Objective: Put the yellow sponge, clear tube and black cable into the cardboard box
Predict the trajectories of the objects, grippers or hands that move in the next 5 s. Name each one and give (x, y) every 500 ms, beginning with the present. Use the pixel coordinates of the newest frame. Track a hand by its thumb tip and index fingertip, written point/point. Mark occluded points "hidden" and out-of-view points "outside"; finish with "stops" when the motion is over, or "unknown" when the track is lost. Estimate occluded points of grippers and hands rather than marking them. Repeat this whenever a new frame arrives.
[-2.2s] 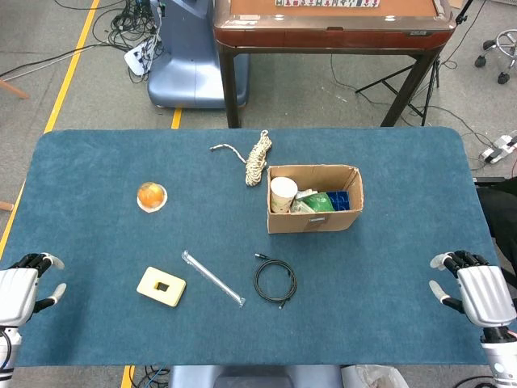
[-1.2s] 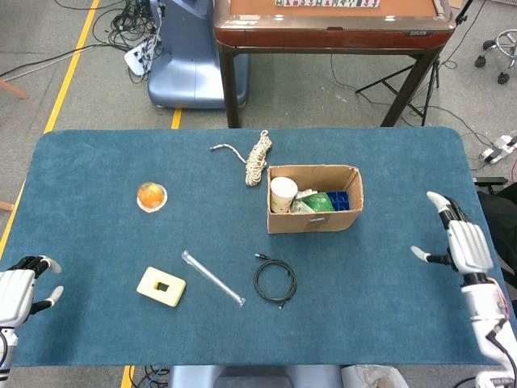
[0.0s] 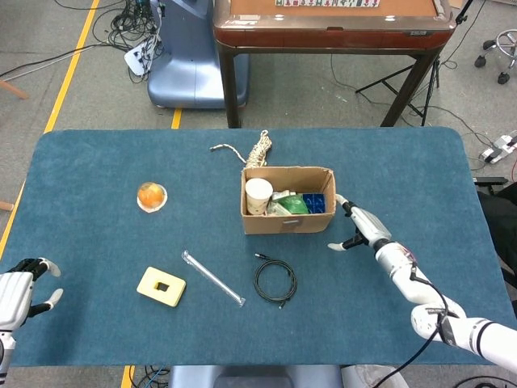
cardboard box: (288, 200) (249, 200) (226, 200) (221, 201) stops
yellow sponge: (161, 286) (161, 286) (161, 286) (161, 286) (161, 286) (161, 286) (161, 286) (161, 286) (161, 286) (160, 290) (149, 283)
left robot hand: (61, 290)/(59, 275) (61, 290)/(58, 275) (59, 291)/(56, 275) (60, 292)/(58, 276) (72, 295)/(70, 279) (98, 304)/(104, 275) (126, 311)/(142, 266) (146, 306)/(165, 264) (150, 306)/(170, 268) (150, 302)/(162, 274) (137, 295)/(149, 265)
right robot hand: (330, 246)/(336, 196) (298, 251)/(298, 202) (280, 250)/(276, 203) (300, 254)/(295, 206) (353, 265)/(349, 215) (411, 279)/(414, 234) (439, 288)/(448, 243) (446, 289)/(457, 243) (445, 289)/(455, 244) stops

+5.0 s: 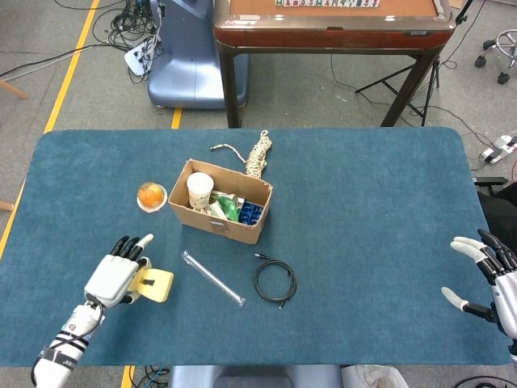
yellow sponge: (149, 283) (152, 242) (196, 225) (220, 207) (225, 213) stops
left robot hand: (137, 295)/(149, 265) (138, 254)/(149, 221) (182, 235)/(195, 203) (202, 218)/(221, 170) (190, 226)/(205, 175) (165, 255)/(187, 214) (166, 277)/(184, 258) (189, 281)/(204, 268) (200, 281)/(213, 269) (205, 280)/(217, 269) (204, 286)/(215, 275)
right robot hand: (443, 289)/(452, 244) (441, 288)/(449, 243) (442, 287)/(451, 242) (440, 288)/(448, 243) (439, 289)/(447, 244) (443, 287)/(452, 242) (451, 287)/(461, 242) (469, 286)/(486, 240) (483, 285)/(503, 240) (495, 284)/(515, 240) (497, 284)/(515, 240)

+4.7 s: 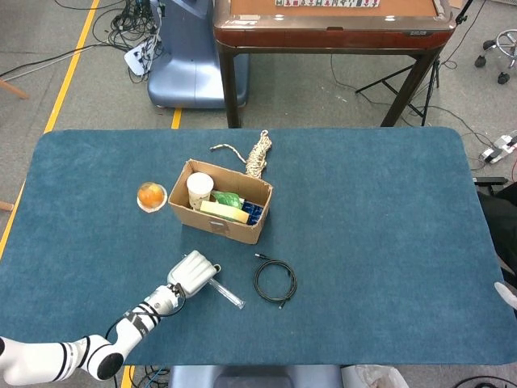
clear tube: (213, 281) (208, 289) (195, 290) (178, 276) (157, 252) (162, 222) (204, 205) (219, 203) (215, 192) stops
left robot hand: (206, 281)/(217, 271) (203, 289)/(213, 278) (191, 290)/(201, 276) (171, 277)/(184, 259) (145, 251)/(157, 231) (147, 220)/(155, 200) (190, 204)/(197, 181) (207, 210)/(214, 183) (204, 214)/(212, 183) (205, 241)/(218, 218) (218, 285)/(234, 268)
right robot hand: (496, 284)/(515, 240) (497, 284)/(515, 240) (494, 284)/(515, 239) (490, 283)/(514, 238) (487, 284)/(511, 237) (483, 283)/(506, 237) (483, 283)/(505, 237) (479, 284)/(500, 237) (478, 284)/(499, 238) (481, 283)/(502, 237) (493, 284)/(514, 238)

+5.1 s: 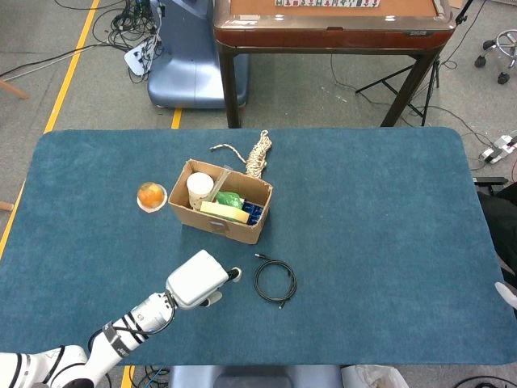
coiled black cable: (275, 280) (275, 280) (275, 280) (275, 280) (275, 280) (275, 280) (275, 281) (271, 283) (260, 285) (252, 285) (243, 285)
left robot hand: (221, 294)/(238, 279) (233, 299)/(250, 286) (231, 296)/(246, 283) (235, 298)/(250, 286) (244, 302)/(260, 289) (251, 303)/(268, 291) (254, 302)/(269, 292) (251, 301)/(264, 291) (238, 297)/(250, 286) (232, 294)/(242, 284) (227, 292)/(236, 284)

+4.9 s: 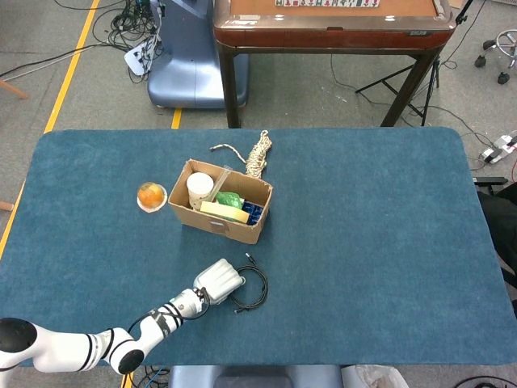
coiled black cable: (247, 285) (225, 284) (201, 270) (179, 243) (185, 216) (207, 196) (221, 198) (228, 196) stops
left robot hand: (230, 294)/(239, 286) (215, 286)/(225, 276) (196, 267)/(206, 253) (179, 238)/(188, 220) (182, 211)/(191, 190) (203, 192)/(210, 167) (216, 192)/(224, 166) (216, 198)/(228, 162) (187, 215)/(202, 178) (157, 238)/(172, 200) (126, 261)/(138, 224)

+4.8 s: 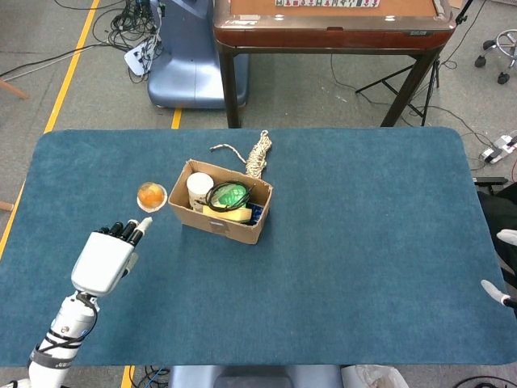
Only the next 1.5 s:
left robot hand: (136, 256)/(150, 219) (110, 269)/(120, 233) (85, 282)/(90, 246) (60, 295)/(61, 259)
right robot hand: (483, 281)/(498, 234) (465, 279)/(476, 235) (448, 278)/(453, 235) (430, 276)/(431, 236)

